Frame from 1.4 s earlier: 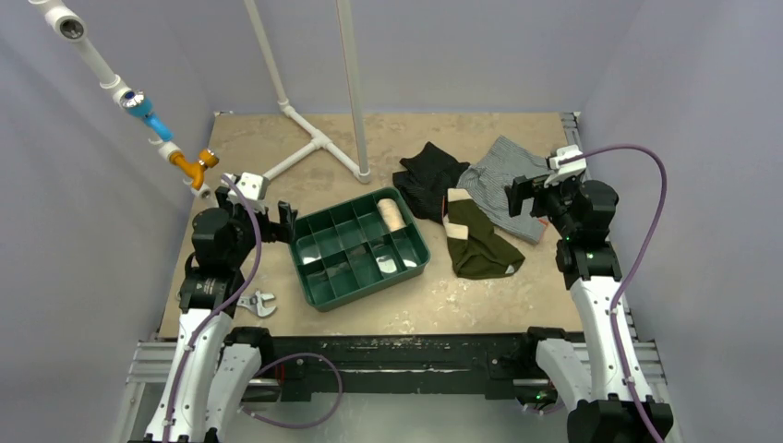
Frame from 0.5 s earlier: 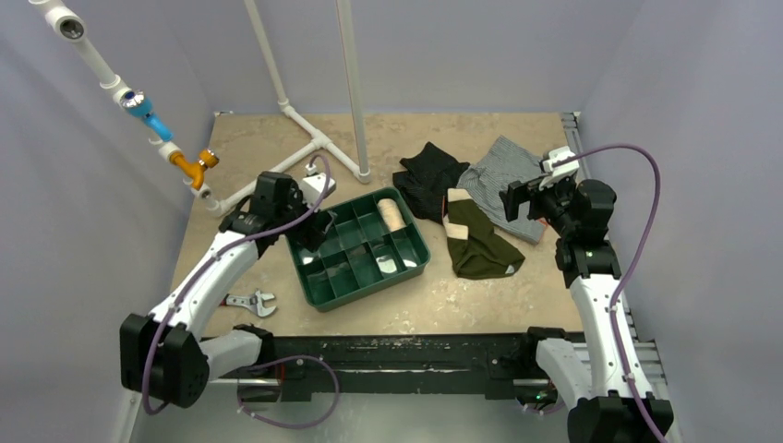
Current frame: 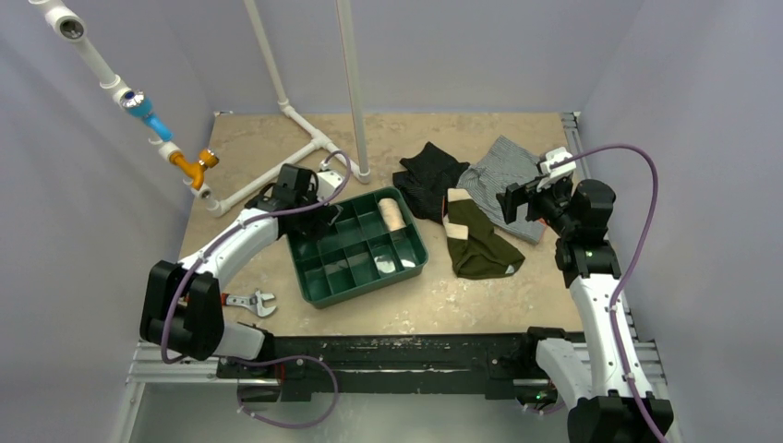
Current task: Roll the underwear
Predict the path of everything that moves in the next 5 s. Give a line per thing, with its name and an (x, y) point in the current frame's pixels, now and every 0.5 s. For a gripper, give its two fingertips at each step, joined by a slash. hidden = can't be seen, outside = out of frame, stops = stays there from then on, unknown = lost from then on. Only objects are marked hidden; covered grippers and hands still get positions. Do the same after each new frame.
olive green underwear with cream waistband: (478, 240) (478, 240) (478, 240) (478, 240) (468, 247) (458, 255) (448, 262) (438, 269) (428, 277) (418, 284) (408, 292)
green divided tray: (357, 247) (332, 235) (308, 223) (288, 213) stops
rolled beige cloth: (390, 214) (367, 203) (344, 192) (325, 182) stops
black underwear: (429, 180) (429, 180) (429, 180) (429, 180) (437, 177) (445, 174) (453, 171) (460, 168) (468, 165) (476, 162) (484, 159)
grey underwear: (509, 187) (509, 187) (509, 187) (509, 187) (515, 186) (522, 184) (529, 182) (535, 181) (542, 179) (548, 177) (555, 175)
robot's left gripper: (299, 213)/(322, 231) (298, 206)/(314, 220) (249, 188)/(262, 202) (231, 169)/(254, 189) (260, 180)/(291, 196) (266, 207)/(296, 223) (264, 207)/(295, 222) (263, 207)/(294, 224) (262, 207)/(294, 224) (263, 212)/(294, 228) (264, 218)/(295, 234)
robot's right gripper: (498, 193)/(532, 179) (497, 195)/(530, 180) (496, 195)/(530, 180) (491, 206)/(522, 189) (462, 245)/(480, 223) (459, 248)/(459, 248) (417, 262)/(421, 244) (425, 209)/(436, 194) (494, 177)/(498, 175) (462, 194)/(483, 171) (431, 307)/(432, 282)

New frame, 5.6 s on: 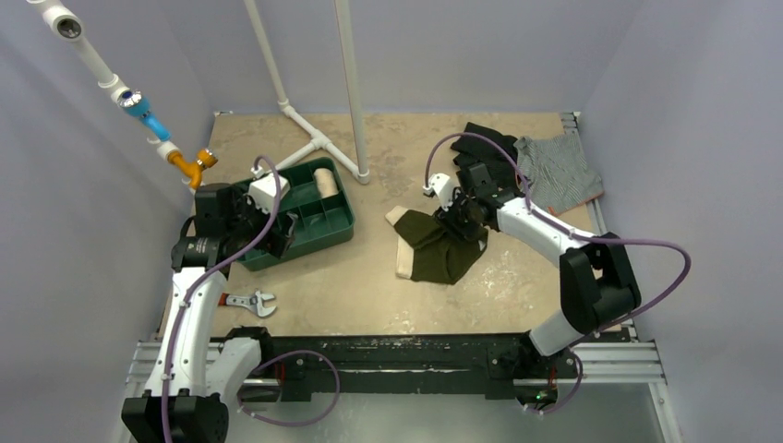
olive green underwear with cream waistband: (437, 246) (434, 246) (434, 248) (437, 241) (439, 240) (439, 240) (443, 223) (443, 164) (448, 226) (446, 190) (430, 226)
robot's left gripper: (264, 220)/(295, 238) (287, 225)/(314, 248) (294, 223)/(319, 246) (357, 238)/(366, 271) (405, 264)/(404, 296) (406, 266)/(406, 270) (407, 202)/(407, 202) (401, 151)/(401, 151) (405, 204)/(405, 204) (409, 161)/(409, 161) (395, 256)/(397, 272)
robot's right gripper: (449, 236)/(457, 224) (437, 285)/(441, 264) (444, 285)/(444, 284) (440, 253)/(440, 253) (440, 263)/(440, 263) (441, 264)/(441, 264) (440, 201)/(440, 201) (453, 143)/(453, 143) (463, 190)/(463, 190) (466, 159)/(466, 159) (465, 266)/(469, 254)

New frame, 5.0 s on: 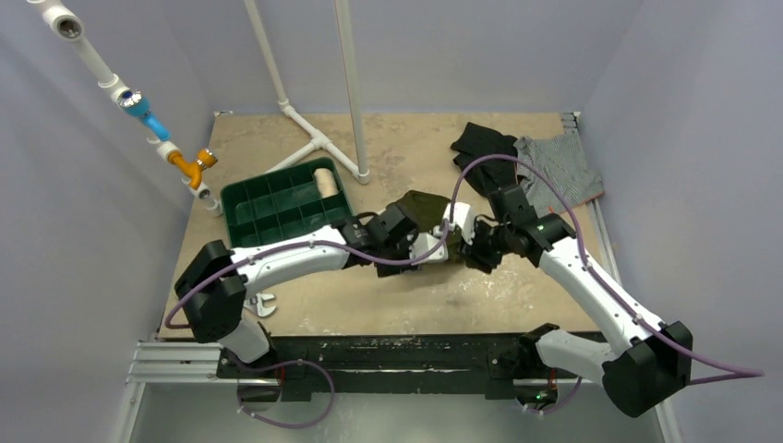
olive green underwear with cream waistband: (429, 226) (430, 245) (432, 247) (432, 246) stops
robot's left gripper: (395, 254)/(397, 270) (383, 265)/(387, 288) (353, 232)/(364, 252) (328, 222)/(342, 242) (334, 223)/(348, 241) (384, 210)/(397, 218) (397, 216)/(412, 219) (390, 212)/(407, 215) (388, 212)/(406, 217) (382, 226)/(398, 236) (392, 213)/(406, 219)
robot's right gripper: (464, 264)/(468, 252) (454, 245)/(463, 227) (430, 227)/(438, 214) (401, 206)/(406, 199) (402, 198)/(413, 187) (427, 188)/(442, 177) (458, 223)/(472, 215) (469, 228)/(482, 221) (474, 229)/(486, 219) (466, 266)/(473, 252) (434, 285)/(434, 265)

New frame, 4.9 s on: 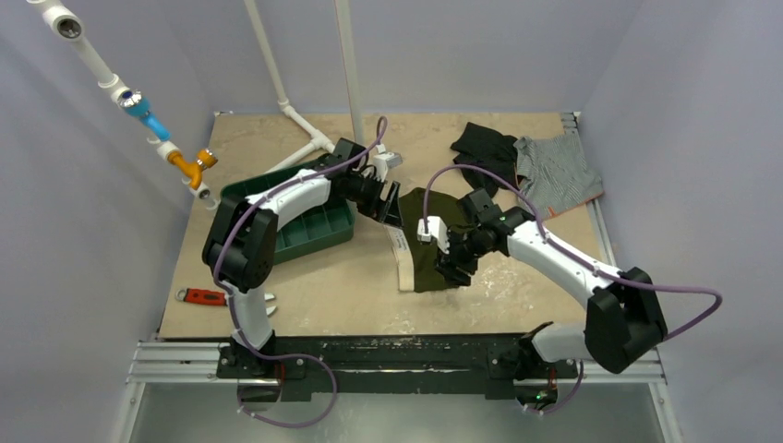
robot's left gripper: (390, 220)/(403, 226) (390, 222)/(406, 225) (397, 229)/(411, 232) (399, 229)/(411, 233) (398, 228)/(413, 233) (392, 207)/(412, 223) (366, 223)/(382, 248) (361, 230)/(375, 256) (367, 246)/(377, 273) (385, 266)/(386, 295) (399, 282)/(398, 298)
robot's right gripper: (444, 284)/(445, 266) (413, 302)/(410, 283) (407, 306)/(404, 290) (410, 313)/(407, 297) (415, 316)/(410, 291) (433, 275)/(435, 249) (451, 297)/(451, 282) (450, 295)/(450, 287) (446, 296)/(446, 296) (441, 277)/(441, 277) (443, 277)/(443, 277)

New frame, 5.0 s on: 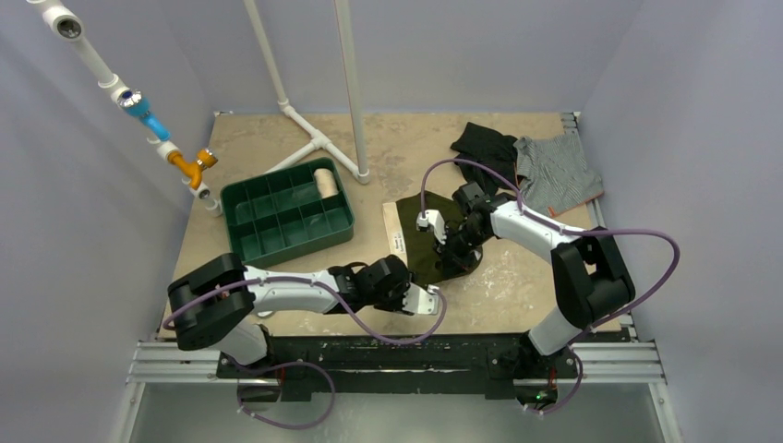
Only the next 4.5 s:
robot's left gripper: (400, 282)/(399, 297) (400, 288)/(398, 300) (401, 293)/(401, 293) (403, 300)/(403, 300) (407, 306)/(407, 306) (394, 252)/(394, 252) (386, 239)/(386, 239) (383, 231)/(383, 231) (387, 219)/(387, 219) (387, 205)/(387, 205)
robot's right gripper: (443, 278)/(443, 278) (444, 279)/(444, 279) (445, 278)/(445, 278) (456, 293)/(456, 293) (461, 279)/(461, 279) (446, 238)/(446, 238) (431, 219)/(431, 219) (428, 210)/(428, 210) (433, 210)/(433, 210) (437, 197)/(437, 197)

